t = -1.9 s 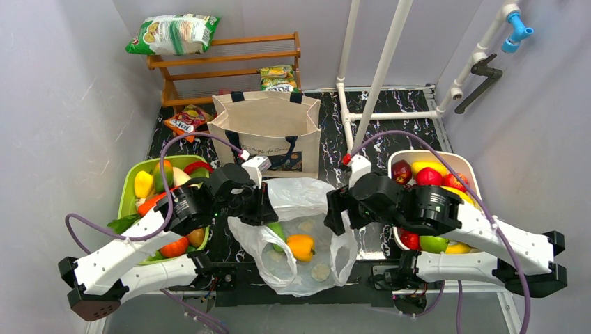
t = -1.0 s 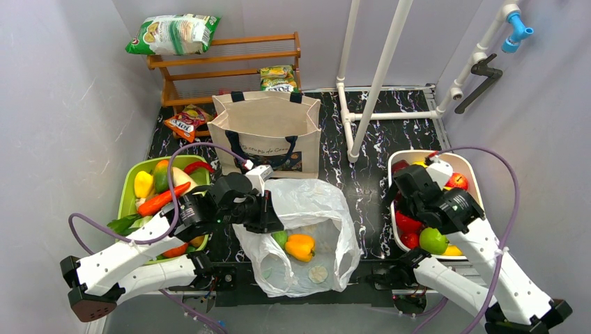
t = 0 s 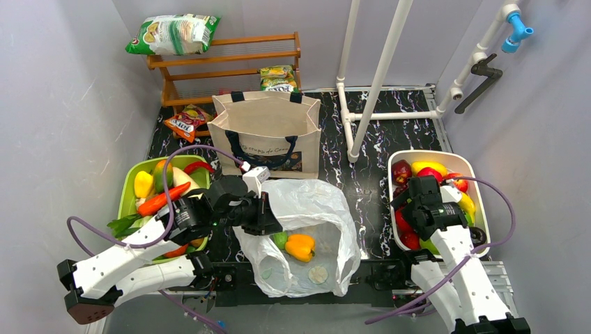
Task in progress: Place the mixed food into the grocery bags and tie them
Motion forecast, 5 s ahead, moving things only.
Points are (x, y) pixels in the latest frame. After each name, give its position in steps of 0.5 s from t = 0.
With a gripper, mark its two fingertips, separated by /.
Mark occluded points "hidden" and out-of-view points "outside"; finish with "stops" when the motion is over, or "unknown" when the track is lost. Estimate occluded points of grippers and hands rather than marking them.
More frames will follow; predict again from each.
red bell pepper: (406, 220) (406, 218) (401, 207) (391, 197) (378, 186) (354, 193) (320, 215) (291, 225) (304, 230) (300, 216) (298, 217)
robot's left gripper: (282, 228)/(283, 229) (283, 229)/(284, 229) (285, 229)/(286, 229) (282, 225)/(283, 225) (284, 227)/(285, 227) (285, 226)/(286, 226) (283, 222)/(284, 222) (277, 222)/(278, 222) stops
robot's right gripper: (398, 207)/(417, 228) (400, 209)/(415, 225) (395, 196)/(411, 211) (385, 189)/(401, 202) (369, 176)/(383, 186) (344, 193)/(356, 194) (296, 230)/(308, 221) (286, 232)/(303, 225) (294, 233)/(312, 225) (292, 219)/(310, 212) (289, 217)/(308, 209)

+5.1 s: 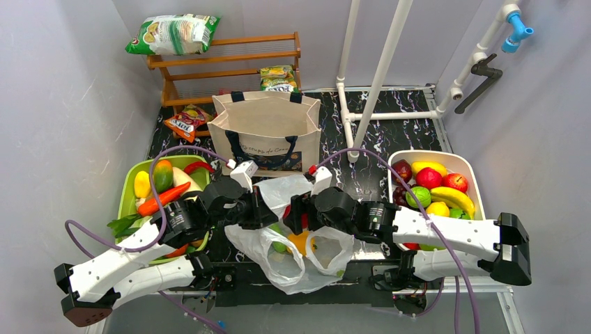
red bell pepper: (297, 218) (288, 260) (286, 266) stops
robot's right gripper: (285, 219)/(304, 210) (274, 230)/(289, 215) (284, 226)/(300, 211) (322, 207)/(344, 198) (366, 191)/(393, 196) (391, 194)/(409, 205) (400, 197)/(409, 207) (398, 198)/(404, 205) (403, 200)/(403, 200) (408, 191)/(408, 191) (401, 179)/(401, 179)

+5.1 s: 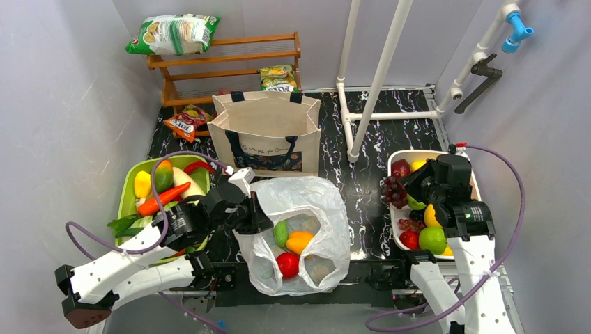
bunch of dark red grapes: (394, 192) (378, 186) (356, 182) (330, 192) (301, 208) (303, 216) stops
robot's left gripper: (272, 223)/(273, 223) (275, 220)/(276, 220) (279, 213)/(280, 213) (287, 210)/(288, 210) (287, 206)/(288, 206) (284, 207)/(285, 207) (284, 207)/(285, 207) (283, 206)/(284, 206) (282, 202)/(284, 202) (280, 188)/(281, 188) (279, 185)/(280, 185)
robot's right gripper: (401, 180)/(401, 180) (388, 168)/(388, 168) (363, 162)/(363, 162) (329, 177)/(329, 177) (298, 195)/(298, 195) (295, 204)/(295, 204) (293, 203)/(307, 198) (298, 225)/(312, 217) (311, 252)/(327, 244) (303, 273)/(316, 257) (299, 294)/(307, 272)

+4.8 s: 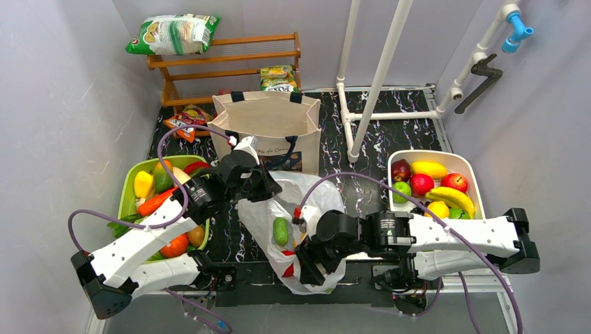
white plastic bag: (293, 232) (293, 231) (292, 230) (286, 219) (288, 214) (289, 208) (290, 204) (293, 202) (294, 194) (295, 236) (298, 224)
red bell pepper: (289, 264) (290, 264) hidden (267, 240) (264, 233) (263, 228) (262, 226) hidden (286, 206) (298, 244) (300, 222)
yellow bell pepper: (306, 247) hidden (301, 244) (291, 225) (286, 211) (285, 208) (285, 207) (285, 206) (290, 204) hidden hidden
green cucumber: (281, 230) (281, 227) (280, 226) (272, 217) (266, 216) (265, 212) (266, 209) hidden hidden hidden hidden
robot's left gripper: (280, 188)/(281, 187) (278, 184)/(279, 184) (277, 183)/(278, 183) (275, 184)/(276, 184) (256, 178)/(279, 175) (232, 202)/(251, 204) (251, 219)/(265, 223) (270, 228)/(282, 234) (287, 227)/(288, 228) (298, 184)/(299, 185) (300, 191)/(300, 192)
robot's right gripper: (301, 280)/(312, 262) (299, 297)/(306, 274) (296, 282)/(299, 272) (304, 260)/(304, 260) (301, 204)/(301, 204) (293, 182)/(293, 182) (292, 171)/(292, 171) (295, 168)/(295, 168) (305, 168)/(305, 168) (330, 153)/(330, 153) (320, 172)/(320, 172)

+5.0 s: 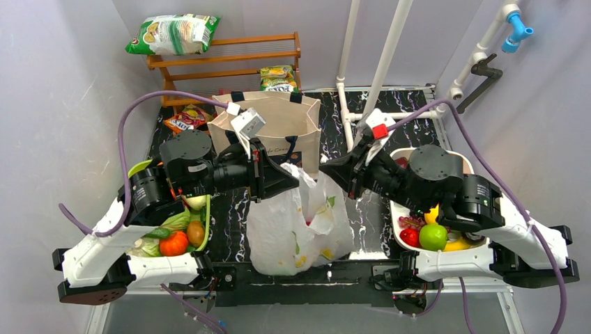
white plastic bag: (298, 224) (287, 208) (284, 207) (284, 209) stops
red bell pepper: (300, 222) (291, 208) stops
robot's left gripper: (299, 181)/(300, 182) (291, 191)/(292, 192) (269, 189)/(273, 192) (236, 189)/(252, 202) (265, 181)/(274, 197) (277, 183)/(286, 207) (284, 182)/(292, 206) (290, 185)/(295, 205) (295, 183)/(300, 199) (299, 188)/(300, 190) (298, 189)/(299, 191)
robot's right gripper: (320, 164)/(320, 164) (313, 181)/(313, 181) (288, 197)/(288, 197) (283, 202)/(283, 202) (286, 204)/(286, 204) (288, 203)/(288, 203) (289, 203)/(289, 203) (289, 205)/(289, 205) (289, 208)/(289, 208) (289, 207)/(289, 207) (302, 207)/(300, 197)

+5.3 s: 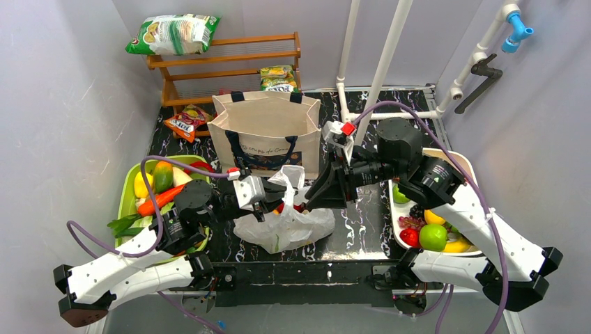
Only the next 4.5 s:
robot's left gripper: (298, 189)/(299, 191) (300, 189)/(300, 191) (300, 189)/(301, 191) (301, 189)/(301, 191) (301, 189)/(301, 191) (297, 188)/(298, 189) (295, 184)/(296, 185) (291, 179)/(292, 180) (283, 175)/(284, 176) (278, 177)/(279, 178)
robot's right gripper: (305, 204)/(304, 197) (294, 204)/(294, 204) (292, 216)/(292, 216) (294, 227)/(293, 227) (290, 228)/(288, 225) (283, 220)/(281, 215) (270, 217)/(270, 209) (264, 205)/(266, 199) (261, 198)/(261, 198) (270, 199)/(270, 199)

